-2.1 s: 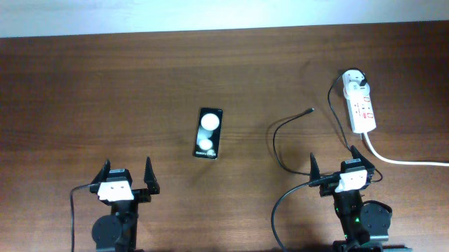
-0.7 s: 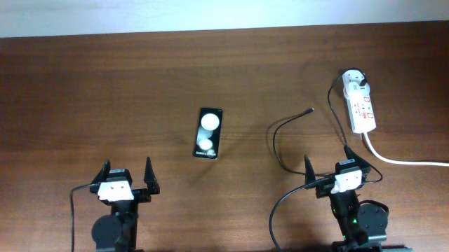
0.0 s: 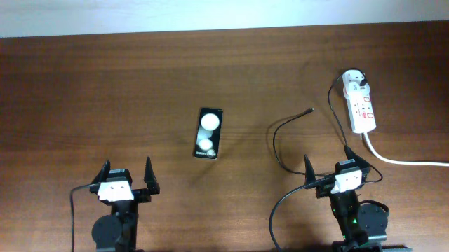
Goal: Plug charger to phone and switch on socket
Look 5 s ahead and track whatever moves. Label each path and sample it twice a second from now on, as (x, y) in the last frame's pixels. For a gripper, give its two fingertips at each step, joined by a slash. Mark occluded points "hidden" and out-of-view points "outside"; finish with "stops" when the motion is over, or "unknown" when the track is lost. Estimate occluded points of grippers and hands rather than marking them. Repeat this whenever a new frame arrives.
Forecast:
black smartphone: (208, 133) (208, 133) (208, 133) (208, 133) (208, 133) (209, 134) (211, 135) (213, 136) (213, 133) (208, 132) (196, 134)
robot's left gripper: (110, 162)/(147, 158) (80, 148)/(128, 145) (154, 94)/(191, 100) (173, 125)/(206, 129) (193, 123)/(224, 127) (193, 129)/(222, 133) (200, 135)/(229, 140) (203, 131)/(229, 135) (203, 136)/(225, 138) (205, 116)/(228, 119) (168, 89)/(198, 90)

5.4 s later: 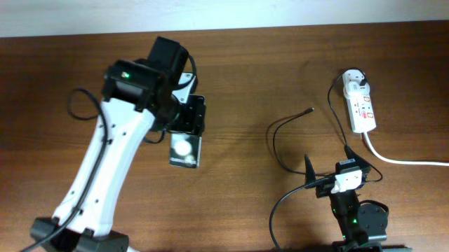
black smartphone: (187, 136) (209, 153) (215, 153) (226, 144) (226, 134) (224, 132) (222, 134) (209, 143) (216, 143) (222, 138) (227, 133)
robot's left gripper: (172, 126)/(199, 129) (201, 152)/(224, 146) (205, 152)/(224, 141) (223, 147)/(236, 130) (217, 138)/(226, 115) (217, 138)/(226, 115) (216, 139)/(225, 118) (199, 146)/(215, 129) (207, 148)/(222, 131) (216, 137)/(227, 115) (216, 136)/(227, 114)
robot's right gripper: (307, 156)/(344, 147) (307, 156)/(344, 147) (307, 156)/(344, 147) (307, 156)/(344, 147) (307, 156)/(344, 147) (307, 156)/(344, 147) (307, 156)/(344, 147) (273, 193)/(282, 179) (275, 165)/(288, 165) (235, 150)/(259, 142) (221, 131)/(235, 130)

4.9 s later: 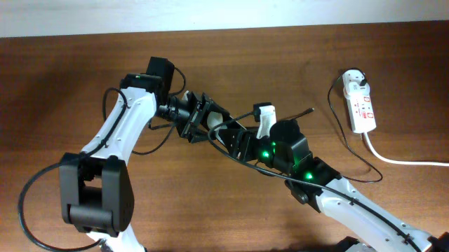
black smartphone: (227, 133) (226, 134) (224, 133) (214, 142) (216, 143) (215, 146) (211, 146) (207, 144) (203, 153) (210, 158) (218, 162)
robot's left gripper: (216, 136)/(227, 114) (216, 136)/(227, 114) (214, 139)/(230, 109) (88, 234)/(127, 222) (173, 192)/(168, 162) (209, 167)/(207, 135) (205, 148)/(203, 135) (204, 141)/(204, 138) (199, 148)/(199, 148) (207, 154)/(208, 154) (217, 156)/(217, 155)
robot's right gripper: (221, 132)/(237, 130) (226, 131)/(231, 130) (227, 133)/(227, 133) (219, 144)/(219, 144) (223, 144)/(223, 144) (220, 148)/(221, 149) (214, 149)/(214, 149) (213, 146)/(213, 146) (210, 149)/(221, 169) (262, 154)/(286, 172) (288, 114)/(315, 128)

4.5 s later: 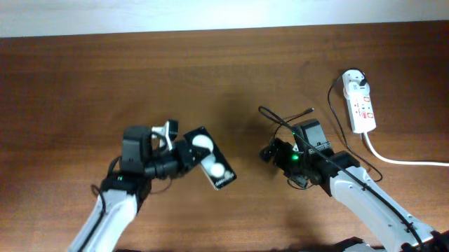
black smartphone: (210, 158) (218, 162) (217, 163) (217, 163) (220, 163) (198, 137) (192, 124) stops
black charger cable: (328, 139) (328, 139) (328, 140) (324, 143) (327, 145) (313, 158) (299, 164) (294, 163) (294, 163) stops
robot's left gripper: (207, 154)/(208, 154) (217, 156)/(217, 155) (216, 157)/(217, 156) (216, 157)/(217, 156) (217, 161)/(218, 160) (222, 127)/(222, 127) (195, 119)/(195, 118) (195, 119)/(195, 119) (195, 119)/(195, 118) (194, 117)/(194, 117) (196, 121)/(196, 121)
robot's right gripper: (262, 154)/(286, 172) (288, 114)/(315, 128) (290, 115)/(291, 115) (262, 132)/(275, 132) (269, 130)/(270, 130) (256, 203)/(256, 203) (225, 181)/(225, 181) (218, 177)/(218, 177) (218, 175)/(219, 175) (217, 171)/(217, 171) (208, 170)/(220, 165)

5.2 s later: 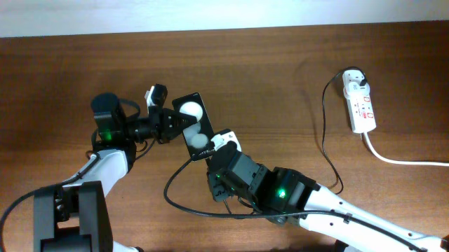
black smartphone: (194, 126) (216, 123) (239, 120) (248, 115) (248, 110) (242, 121) (240, 132) (245, 138) stops
black charger cable: (290, 162) (299, 161) (308, 160) (311, 157) (307, 155) (305, 158) (305, 162) stops
robot's left gripper: (196, 121)/(196, 121) (201, 121)/(201, 120) (239, 114)/(239, 114) (244, 99)/(245, 99) (248, 105)/(249, 105) (241, 111)/(242, 111) (241, 127)/(242, 127) (246, 133)/(247, 133) (243, 136)/(248, 134) (236, 135)/(258, 129) (207, 122)/(236, 121)
robot's right gripper: (211, 170)/(214, 168) (205, 172)/(217, 166) (256, 179)/(294, 165) (265, 183)/(303, 169) (268, 187)/(306, 172) stops

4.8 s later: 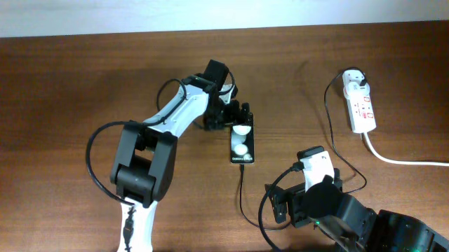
robot's left gripper: (224, 129)/(251, 125) (183, 101)/(212, 98) outside (24, 7)/(95, 3) outside/(27, 181) outside (2, 214)/(69, 201) (83, 158)/(130, 152) (119, 159)/(158, 158) (120, 160)/(158, 159) (99, 165)/(138, 158)

